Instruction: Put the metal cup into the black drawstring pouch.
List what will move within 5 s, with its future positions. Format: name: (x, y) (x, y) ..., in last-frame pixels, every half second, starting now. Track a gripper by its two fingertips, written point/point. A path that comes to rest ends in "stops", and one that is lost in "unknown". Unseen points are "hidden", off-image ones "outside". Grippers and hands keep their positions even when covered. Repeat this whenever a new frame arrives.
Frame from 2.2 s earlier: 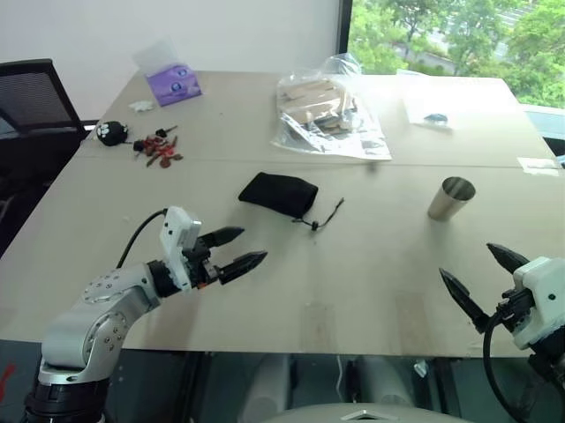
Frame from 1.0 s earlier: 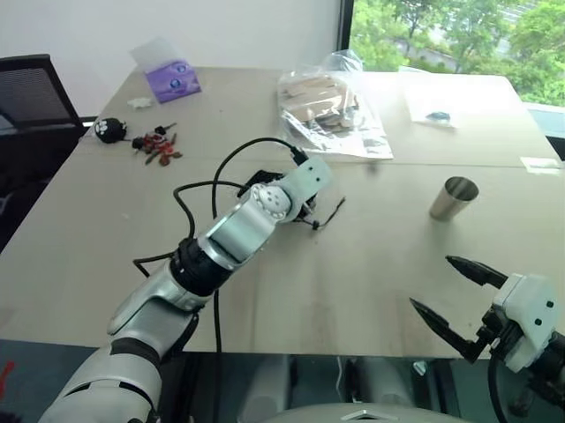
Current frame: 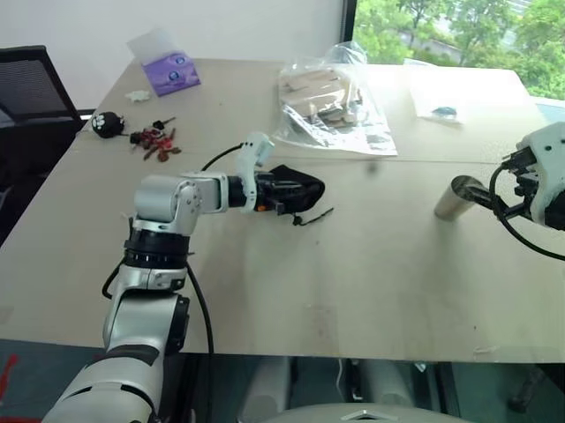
black drawstring pouch: (287, 188) (288, 189) (288, 191) (287, 195) (286, 200) (284, 204) (282, 199) (280, 193) (277, 188) (274, 185) (272, 182)
metal cup: (458, 198) (462, 200) (407, 213) (371, 214) (345, 211) (318, 207) (316, 208) (315, 207) (312, 205) (298, 197) (284, 189)
left gripper: (307, 186)/(307, 189) (306, 187)/(306, 191) (309, 188)/(309, 191) (310, 192)/(310, 196) (310, 197)/(309, 201) (310, 202)/(309, 206) (305, 196)/(304, 200) (301, 189)/(301, 193) (296, 183)/(296, 188) stops
right gripper: (471, 181)/(462, 189) (476, 192)/(474, 198) (423, 202)/(420, 207) (387, 207)/(385, 212) (360, 211)/(356, 215) (332, 214)/(328, 219) (330, 211)/(326, 216) (329, 205)/(325, 211) (324, 199)/(320, 205) (305, 191)/(302, 197) (286, 183)/(283, 189)

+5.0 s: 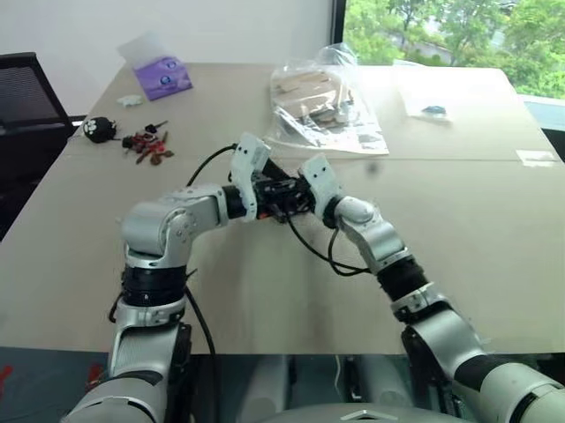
black drawstring pouch: (272, 182) (276, 180) (276, 172) (275, 176) (276, 177) (275, 178) (273, 177) (272, 167) (273, 163) (274, 165) (287, 165)
metal cup: (284, 189) (299, 188) (299, 179) (297, 183) (295, 180) (290, 179) (282, 181) hidden hidden hidden hidden
left gripper: (297, 182)/(297, 187) (300, 166)/(301, 170) (299, 158)/(299, 163) (298, 162)/(299, 167) (299, 163)/(300, 167) (295, 165)/(296, 169) (287, 163)/(288, 167) (278, 147)/(279, 152) (274, 142)/(275, 146) (275, 144)/(276, 148) (304, 136)/(307, 141)
right gripper: (286, 183)/(283, 189) (326, 186)/(305, 208) (328, 185)/(300, 206) (306, 176)/(282, 192) (307, 174)/(292, 188) (301, 174)/(292, 186) (300, 178)/(290, 192) (330, 180)/(305, 207) (299, 187)/(279, 206) (310, 197)/(307, 201) (330, 159)/(327, 162)

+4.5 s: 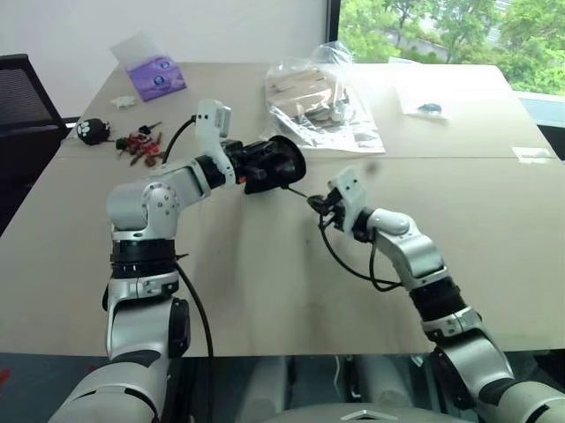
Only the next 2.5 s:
black drawstring pouch: (274, 165) (287, 165) (301, 166) (310, 167) (303, 169) (298, 179)
left gripper: (275, 144)/(276, 148) (304, 136)/(307, 141) (333, 129)/(337, 135) (350, 129)/(355, 135) (327, 154)/(331, 161) (320, 153)/(341, 179)
right gripper: (310, 197)/(307, 201) (330, 159)/(327, 162) (350, 120)/(347, 124) (382, 82)/(379, 85) (450, 71)/(443, 76) (459, 159)/(426, 178)

